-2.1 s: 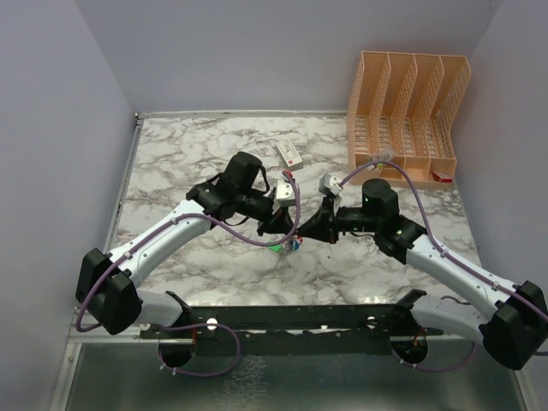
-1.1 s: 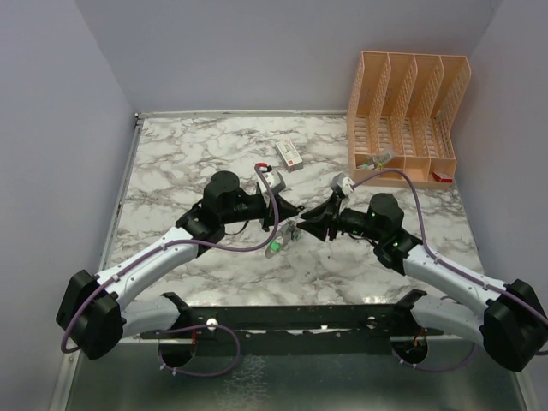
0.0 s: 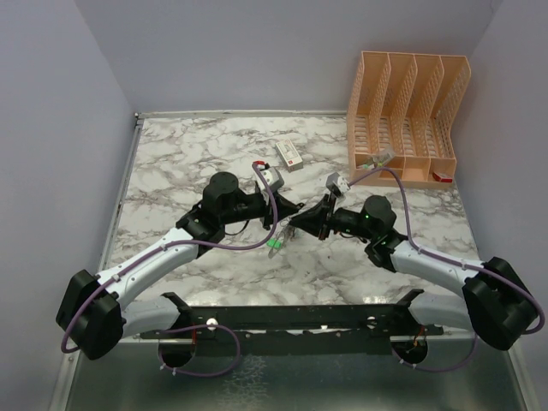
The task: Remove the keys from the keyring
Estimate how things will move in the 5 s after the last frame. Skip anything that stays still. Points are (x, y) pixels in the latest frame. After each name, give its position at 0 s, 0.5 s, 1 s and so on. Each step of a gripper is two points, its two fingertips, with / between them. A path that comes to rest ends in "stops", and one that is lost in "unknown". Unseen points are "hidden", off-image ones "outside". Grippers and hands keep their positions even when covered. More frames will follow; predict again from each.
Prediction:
robot's left gripper: (299, 209)/(299, 209) (287, 205)/(287, 205) (286, 210)/(286, 210) (289, 205)/(289, 205) (289, 198)/(289, 198) (291, 200)/(291, 200) (293, 203)/(293, 203) (295, 205)/(295, 205) stops
robot's right gripper: (290, 220)/(290, 219) (291, 219)/(291, 218) (292, 222)/(292, 222) (292, 226)/(292, 226) (292, 226)/(292, 225) (291, 218)/(299, 205) (285, 225)/(291, 210) (283, 228)/(286, 216) (283, 225)/(284, 218) stops

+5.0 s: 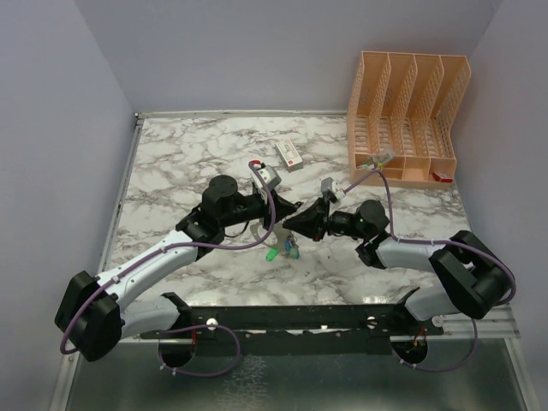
robot's left gripper: (297, 208)/(297, 208) (298, 209)/(298, 209) (297, 207)/(297, 207) (295, 205)/(295, 205) (291, 204)/(291, 204) (292, 204)/(292, 204) (292, 204)/(292, 204) (292, 205)/(292, 205) (292, 204)/(292, 204) (288, 198)/(288, 198) (288, 197)/(288, 197)
robot's right gripper: (283, 223)/(283, 222) (282, 219)/(282, 219) (285, 213)/(285, 213) (283, 216)/(283, 215) (281, 223)/(281, 222) (283, 225)/(284, 218) (283, 222)/(284, 216) (281, 224)/(283, 217) (282, 221)/(284, 214) (288, 214)/(292, 204) (285, 208)/(290, 198)

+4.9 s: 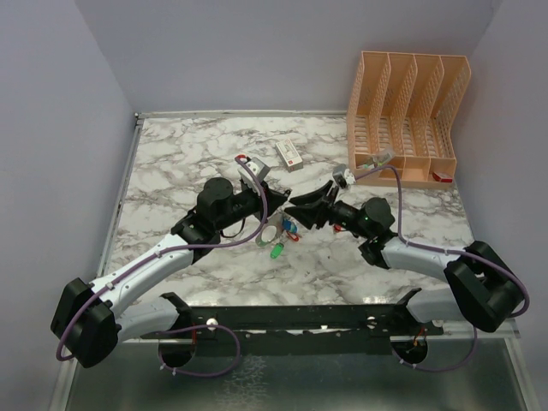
keyring with colored tagged keys and metal plate: (276, 230) (276, 232) (277, 233) (278, 233) (279, 235) (283, 239) stops
robot's left gripper: (287, 197)/(287, 197) (289, 200)/(289, 200) (291, 201)/(291, 201) (292, 202)/(292, 202) (293, 206)/(293, 206) (294, 211)/(294, 211) (294, 215)/(294, 215) (295, 218)/(295, 218) (295, 218)/(295, 218) (294, 217)/(295, 219) (285, 209)/(288, 217)
robot's right gripper: (285, 208)/(289, 199) (291, 202)/(296, 192) (291, 199)/(293, 191) (291, 196)/(291, 193) (291, 201)/(291, 197) (305, 202)/(303, 188) (303, 213)/(301, 197) (298, 215)/(296, 204) (295, 218)/(294, 211) stops

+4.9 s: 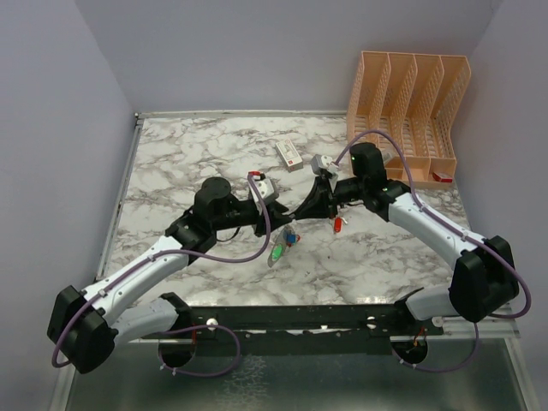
robot's left gripper: (290, 211)/(293, 218) (276, 208)/(280, 219) (275, 212)/(280, 229) (282, 217)/(286, 233) (287, 228)/(287, 231) (288, 228)/(288, 228) (287, 230)/(287, 230) (286, 230)/(286, 230) (285, 229)/(285, 229) (286, 227)/(286, 227) (288, 224)/(288, 224)

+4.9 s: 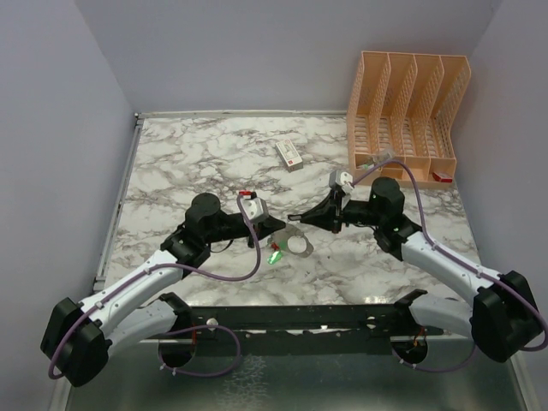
robot's left gripper: (287, 225)/(287, 225) (286, 225)/(286, 225) (275, 229)/(275, 230) (278, 222)/(283, 230) (286, 220)/(291, 229) (279, 211)/(285, 220) (284, 221)/(289, 231) (294, 226)/(298, 237) (292, 223)/(295, 230) (294, 227)/(294, 227) (289, 226)/(289, 226)

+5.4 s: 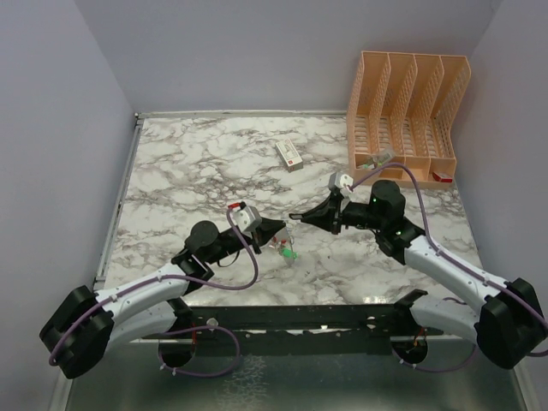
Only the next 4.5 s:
robot's left gripper: (287, 223)/(287, 223) (286, 227)/(286, 227) (283, 223)/(288, 232) (289, 215)/(293, 222) (294, 223)/(294, 223) (285, 222)/(285, 222) (284, 222)/(284, 222) (276, 218)/(281, 224) (283, 215)/(290, 225) (289, 219)/(290, 221)

